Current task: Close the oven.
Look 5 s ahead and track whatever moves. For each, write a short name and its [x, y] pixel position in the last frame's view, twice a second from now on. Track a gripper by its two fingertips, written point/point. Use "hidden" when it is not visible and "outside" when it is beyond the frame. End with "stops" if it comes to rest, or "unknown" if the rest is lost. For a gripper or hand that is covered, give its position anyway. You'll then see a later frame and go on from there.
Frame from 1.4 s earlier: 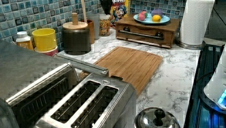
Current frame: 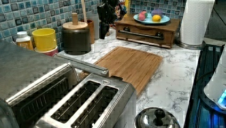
toaster oven door: [73, 78] [73, 78] [73, 78] [73, 78] [73, 78] [73, 78] [73, 77] [71, 72] [65, 68] [57, 68] [52, 69]
black robot gripper: [101, 39]/[103, 39] [98, 52]/[100, 53] [89, 60]/[91, 60] [81, 63]/[83, 64] [81, 64]/[83, 65] [82, 64]/[84, 65] [83, 65]/[85, 66] [76, 55]/[79, 56] [64, 51]/[67, 52] [50, 52]/[54, 53] [48, 55]/[52, 56]

